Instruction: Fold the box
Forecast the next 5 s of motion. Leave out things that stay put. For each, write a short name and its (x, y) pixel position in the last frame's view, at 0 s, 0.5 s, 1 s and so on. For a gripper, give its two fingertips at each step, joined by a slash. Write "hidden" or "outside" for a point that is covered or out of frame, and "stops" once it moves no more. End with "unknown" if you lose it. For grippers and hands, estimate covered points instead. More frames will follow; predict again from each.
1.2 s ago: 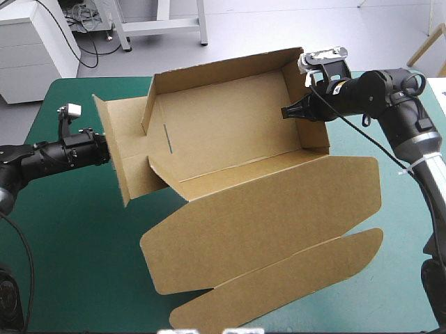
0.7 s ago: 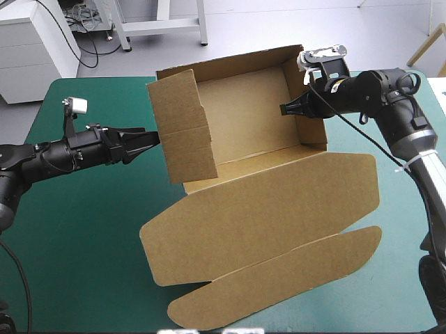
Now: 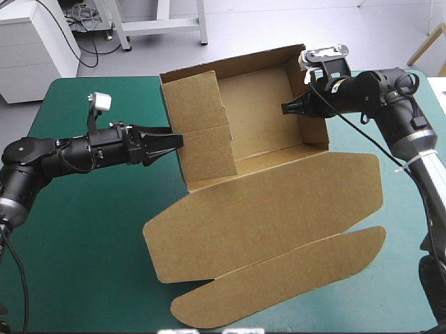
brown cardboard box: (261, 186) (250, 189) (241, 192) (241, 192) (240, 201) (240, 219) (238, 226) stops
left gripper: (176, 131)/(183, 141) (172, 130)/(190, 138) (165, 128)/(180, 137) (153, 131)/(167, 138) (157, 140)/(164, 141) (174, 153)/(180, 154) (169, 159)/(188, 161) (158, 130)/(192, 134) (124, 86)/(159, 88) (73, 110)/(113, 112) (32, 176)/(82, 185)
right gripper: (303, 109)/(311, 108) (293, 113)/(301, 111) (286, 116)/(293, 115) (286, 117)/(294, 116) (289, 128)/(297, 127) (290, 151)/(297, 150) (279, 162)/(301, 158) (268, 148)/(309, 142) (277, 137)/(317, 131) (279, 148)/(319, 145) (269, 157)/(309, 156)

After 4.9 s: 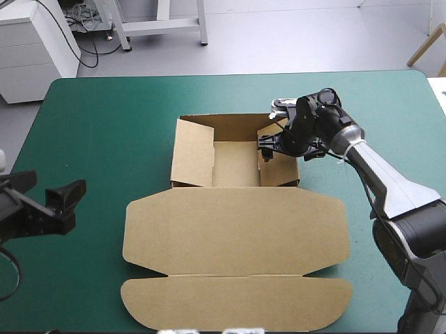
brown cardboard box: (236, 226) (252, 217) (269, 207) (338, 174) (401, 170) (408, 172) stops
left gripper: (33, 175)/(83, 183) (28, 188)/(78, 197) (22, 201)/(72, 211) (20, 207)/(70, 217) (24, 207)/(55, 213) (28, 208)/(36, 210) (31, 214)/(38, 216) (50, 227)/(57, 228) (67, 239)/(73, 241) (69, 248)/(75, 250) (70, 257)/(76, 259)
right gripper: (267, 159)/(309, 158) (286, 147)/(313, 146) (305, 135)/(317, 134) (343, 112)/(350, 111) outside outside outside outside (427, 64)/(442, 69) (400, 131)/(411, 133) (374, 198)/(381, 196)

